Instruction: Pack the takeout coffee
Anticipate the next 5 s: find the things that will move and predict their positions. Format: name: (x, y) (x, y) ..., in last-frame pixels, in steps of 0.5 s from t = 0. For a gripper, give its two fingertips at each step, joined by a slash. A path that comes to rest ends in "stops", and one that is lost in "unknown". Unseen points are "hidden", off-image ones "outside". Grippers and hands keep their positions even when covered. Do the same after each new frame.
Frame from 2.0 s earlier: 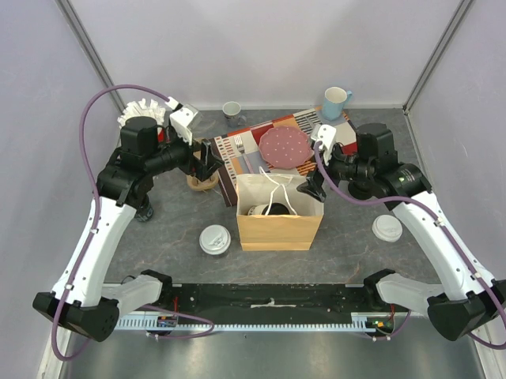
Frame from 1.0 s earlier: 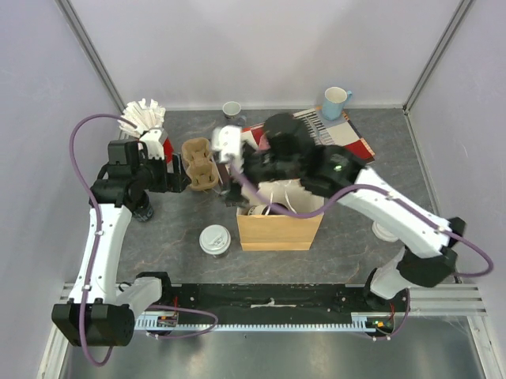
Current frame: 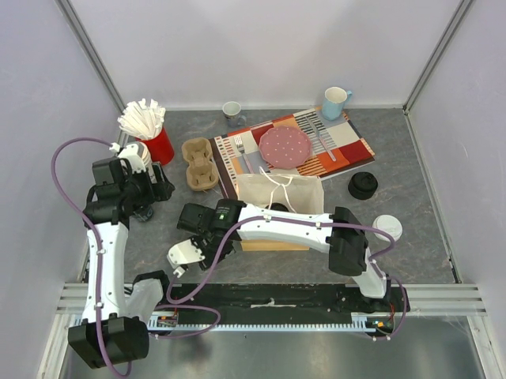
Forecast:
white-lidded coffee cup: hidden hidden hidden hidden (210, 247) hidden (202, 249) (200, 248) (194, 244) (189, 238) (207, 182)
robot's left gripper: (151, 190)/(172, 187) (154, 191)/(175, 188) (155, 191)/(176, 188) (156, 191)/(177, 188) (157, 191)/(178, 188) (167, 182)/(185, 188) (167, 176)/(185, 183) (167, 177)/(185, 183) (168, 174)/(185, 181) (166, 161)/(184, 169) (154, 131)/(175, 141)
robot's right gripper: (223, 255)/(214, 242) (222, 250)/(215, 238) (218, 247)/(213, 238) (215, 247)/(211, 240) (211, 242)/(211, 241) (211, 257)/(202, 234) (202, 255)/(195, 234) (199, 249)/(196, 240) (195, 245)/(193, 238) (187, 232)/(186, 227) (188, 178)/(190, 173)

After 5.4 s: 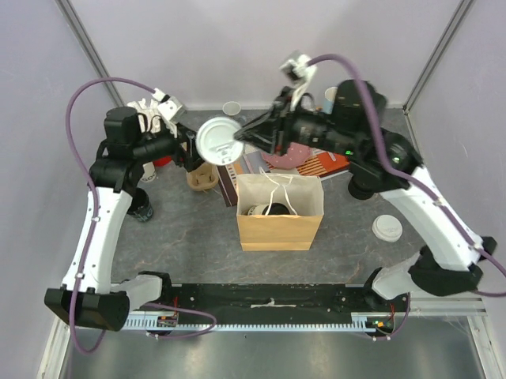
white-lidded coffee cup: (221, 142) (284, 137) (304, 168) (298, 189) (294, 193) (290, 198) (284, 203) hidden hidden (283, 212) (284, 214)
black-lidded coffee cup: (269, 213) (269, 213) (269, 213) (268, 212) (264, 211) (261, 209) (255, 216) (260, 212) (259, 214) (257, 216) (257, 219)
robot's left gripper: (199, 135)/(214, 151) (240, 142)/(248, 164) (260, 158)/(264, 181) (265, 170)/(265, 170) (265, 171)/(265, 171) (263, 174)/(263, 174) (256, 188)/(256, 188) (258, 186)/(258, 186) (257, 185)/(257, 185) (257, 186)/(257, 186) (253, 177)/(258, 191)
robot's right gripper: (237, 132)/(239, 128) (307, 129)/(311, 129) (322, 167)/(326, 168) (313, 185)/(317, 186) (305, 192)/(309, 194) (300, 194)/(304, 195) (294, 199)/(297, 200) (291, 202)/(304, 202) (265, 207)/(290, 198) (263, 188)/(284, 173) (249, 160)/(271, 140)

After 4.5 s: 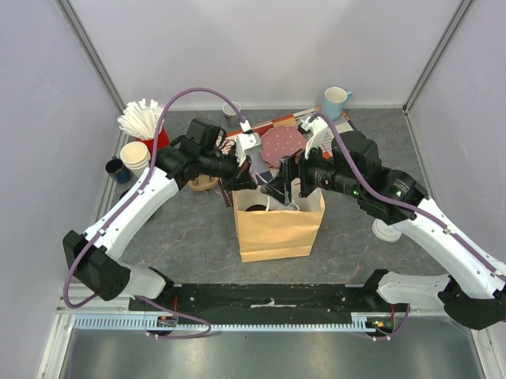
robot's left gripper: (257, 186)/(257, 186) (253, 176)/(258, 191) (247, 171)/(255, 189) (239, 162)/(249, 182) (228, 156)/(242, 173) (212, 144)/(228, 155) (161, 115)/(177, 118) (138, 132)/(152, 137) (140, 130)/(146, 133) (143, 133)/(143, 133) (133, 107)/(133, 107)
robot's right gripper: (263, 187)/(283, 171) (248, 158)/(269, 138) (235, 150)/(255, 127) (229, 140)/(246, 119) (216, 130)/(232, 110) (214, 115)/(233, 100) (232, 113)/(252, 103) (235, 114)/(255, 104) stops

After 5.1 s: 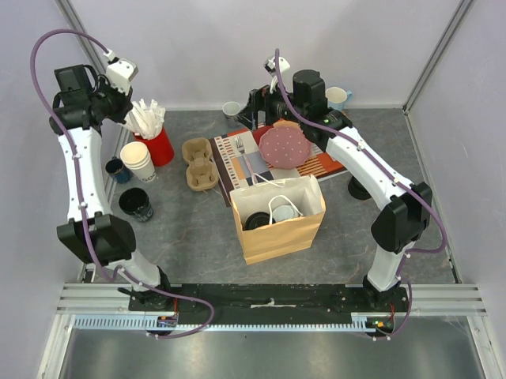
white wrapped straw: (140, 122) (136, 115) (186, 94) (212, 101) (219, 106) (227, 111) (244, 99) (244, 99) (254, 128) (263, 147) (295, 144)
white wrapped straw: (139, 120) (135, 111) (175, 88) (205, 95) (213, 102) (221, 98) (233, 83) (235, 84) (215, 68) (217, 71) (225, 82)
robot's left gripper: (133, 106)/(133, 106) (132, 90)/(132, 90) (169, 82)/(169, 82) (197, 89)/(197, 89) (204, 95)/(204, 95) (199, 84)/(215, 107) (218, 108)/(231, 131) (240, 118)/(240, 118) (223, 105)/(223, 105) (221, 105)/(221, 105) (228, 114)/(228, 114)
robot's right gripper: (236, 118)/(254, 106) (233, 119)/(249, 106) (227, 104)/(241, 82) (217, 108)/(228, 72) (207, 107)/(211, 98) (210, 103)/(210, 103) (214, 86)/(214, 86) (212, 89)/(212, 89) (230, 97)/(231, 96) (242, 120)/(242, 120) (277, 95)/(277, 95)

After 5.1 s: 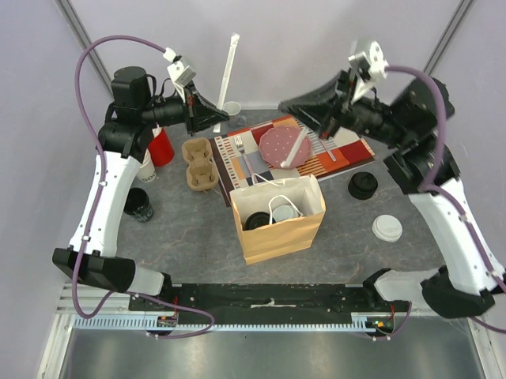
white wrapped straw: (298, 143) (303, 189) (296, 196) stops
white wrapped straw: (226, 83) (249, 105) (249, 109) (246, 109) (249, 112) (255, 140) (254, 147) (252, 131) (248, 170) hidden hidden
robot's left gripper: (229, 116)/(229, 116) (248, 137)/(248, 137) (249, 142)/(249, 142) (247, 144)/(247, 144) (247, 144)/(247, 144) (234, 124)/(248, 144) (212, 117)/(235, 130) (210, 116)/(233, 128) (203, 120)/(228, 131) (202, 118)/(226, 130) (174, 142)/(201, 145)
robot's right gripper: (280, 102)/(280, 102) (278, 159)/(279, 156) (275, 146)/(290, 118) (252, 76)/(263, 62) (246, 73)/(246, 73) (252, 114)/(252, 114) (248, 113)/(248, 113) (249, 103)/(249, 103) (235, 146)/(235, 145) (241, 151)/(241, 127) (353, 95)/(380, 99)

